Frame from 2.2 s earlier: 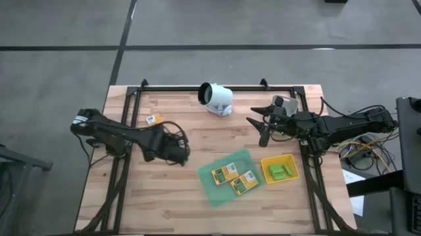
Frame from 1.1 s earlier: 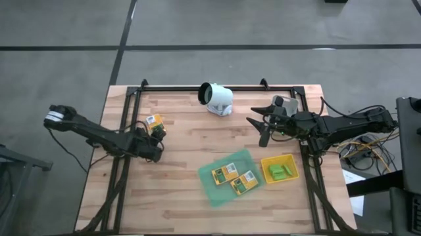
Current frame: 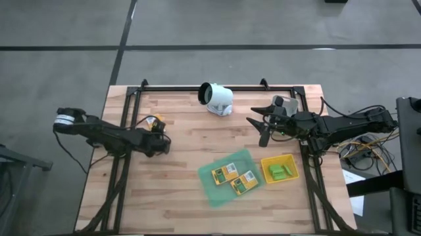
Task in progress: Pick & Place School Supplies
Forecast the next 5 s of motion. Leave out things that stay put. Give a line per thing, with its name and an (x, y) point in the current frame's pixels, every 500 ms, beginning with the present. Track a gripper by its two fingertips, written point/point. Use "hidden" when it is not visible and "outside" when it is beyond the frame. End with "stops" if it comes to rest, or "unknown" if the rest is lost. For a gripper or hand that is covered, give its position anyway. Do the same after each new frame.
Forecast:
yellow and green supply pack: (156, 125) (156, 123) (158, 122) (160, 121) (164, 120) hidden hidden (188, 110) (195, 133) (199, 153) (199, 153)
robot's left gripper: (159, 135)/(160, 131) (157, 133)/(158, 131) (158, 132)/(158, 132) (160, 130)/(160, 130) (163, 126)/(163, 126) (166, 121)/(166, 121) (172, 111)/(172, 111) (183, 114)/(183, 114) (198, 126)/(198, 126) (215, 136)/(215, 136) (210, 133)/(211, 134)

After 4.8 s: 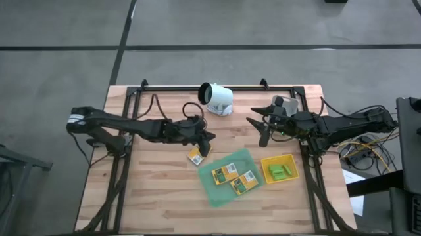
robot's left gripper: (215, 135)/(215, 135) (203, 131)/(206, 133) (197, 128)/(201, 132) (199, 133)/(201, 136) (201, 138)/(204, 141) (203, 138)/(206, 140) (203, 138)/(206, 140) (201, 143)/(203, 145) (200, 147)/(201, 149) (201, 145)/(200, 150) (202, 148)/(200, 153)

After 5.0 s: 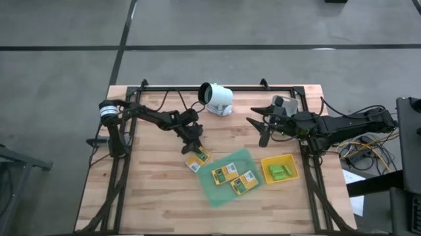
yellow and green supply pack: (197, 159) (200, 153) (203, 146) (206, 140) (209, 125) (218, 132) (228, 144) (233, 150) (237, 157) (235, 161) (233, 166)
robot's left gripper: (202, 148)/(200, 153) (201, 149)/(201, 151) (202, 148)/(202, 148) (203, 132)/(203, 132) (203, 117)/(203, 117) (211, 123)/(211, 123) (224, 137)/(224, 137) (234, 144)/(234, 144) (234, 149)/(234, 150) (230, 157)/(230, 157) (227, 159)/(227, 160)

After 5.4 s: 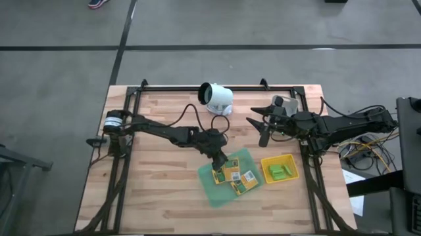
robot's left gripper: (227, 159)/(227, 160) (227, 158)/(228, 162) (227, 158)/(229, 162) (231, 145)/(232, 151) (223, 125)/(224, 132) (210, 121)/(210, 129) (193, 121)/(193, 129) (173, 120)/(173, 128) (158, 120)/(158, 127) (155, 122)/(155, 130) (164, 130)/(164, 136)

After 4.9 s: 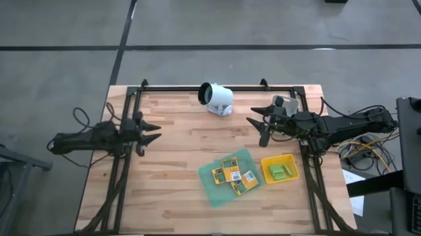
robot's right gripper: (247, 118)/(251, 109) (247, 118)/(251, 109) (247, 118)/(251, 109) (247, 118)/(251, 109) (247, 118)/(251, 109) (247, 118)/(251, 109) (247, 117)/(251, 109) (257, 111)/(261, 104) (266, 116)/(270, 110) (272, 119)/(275, 114) (273, 121)/(274, 117)

